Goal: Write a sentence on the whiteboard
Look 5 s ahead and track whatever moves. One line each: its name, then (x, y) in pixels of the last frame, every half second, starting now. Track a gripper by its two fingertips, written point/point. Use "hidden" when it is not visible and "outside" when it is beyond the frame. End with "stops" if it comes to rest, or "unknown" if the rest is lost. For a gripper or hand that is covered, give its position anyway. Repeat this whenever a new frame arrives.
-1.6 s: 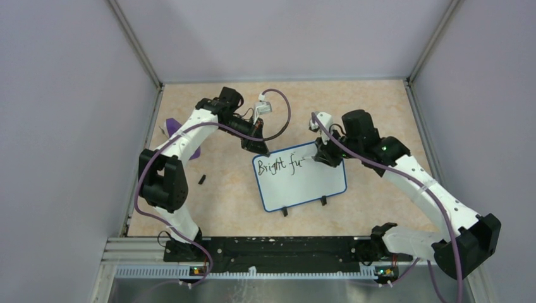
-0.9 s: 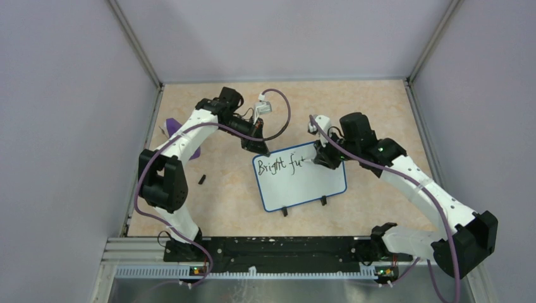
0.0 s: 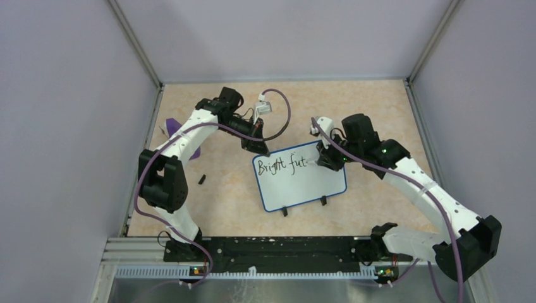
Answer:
white marker: (320, 162) (320, 158) (321, 160) (322, 163) (324, 157) (325, 159) (326, 162) (330, 164) (333, 160) stops
robot's right gripper: (319, 161)/(320, 159) (319, 157)/(320, 155) (320, 158)/(321, 156) (321, 162)/(322, 161) (324, 156)/(325, 155) (324, 157)/(325, 155) (325, 162)/(327, 160) (329, 163)/(330, 161) (331, 159)/(332, 158) (327, 157)/(328, 156) (327, 155)/(329, 154)

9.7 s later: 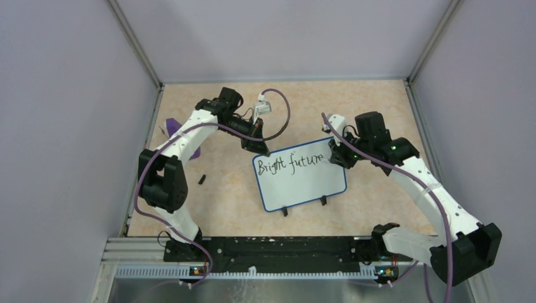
white marker: (332, 160) (337, 161) (340, 159) (342, 157) (340, 155) (339, 156) (340, 159) (335, 166) (320, 175) (303, 182) (295, 181)
robot's right gripper: (331, 159)/(332, 158) (335, 160)/(337, 158) (337, 159)/(339, 157) (341, 157)/(342, 155) (338, 155)/(340, 154) (335, 157)/(336, 156) (339, 158)/(341, 156) (335, 164)/(337, 163) (321, 173)/(321, 171) (301, 182)/(302, 180) (292, 182)/(292, 180)

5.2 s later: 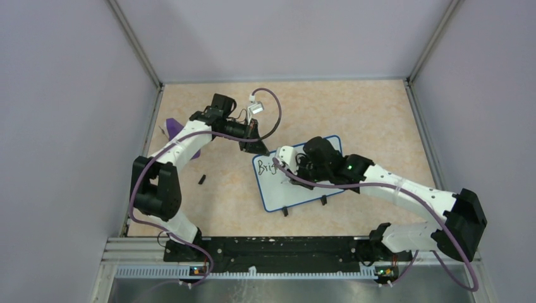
white marker: (294, 179) (291, 182) (292, 191) (290, 192) (290, 189) (292, 188) (295, 188) (294, 190) (294, 191) (296, 188) (296, 186)
robot's right gripper: (292, 181)/(293, 179) (289, 183)/(289, 181) (291, 193)/(291, 192) (288, 195)/(288, 192) (286, 190)/(287, 188) (293, 188)/(293, 186) (295, 186)/(295, 184) (293, 187)/(294, 185) (297, 191)/(297, 189) (299, 188)/(299, 186) (298, 184)/(298, 182)

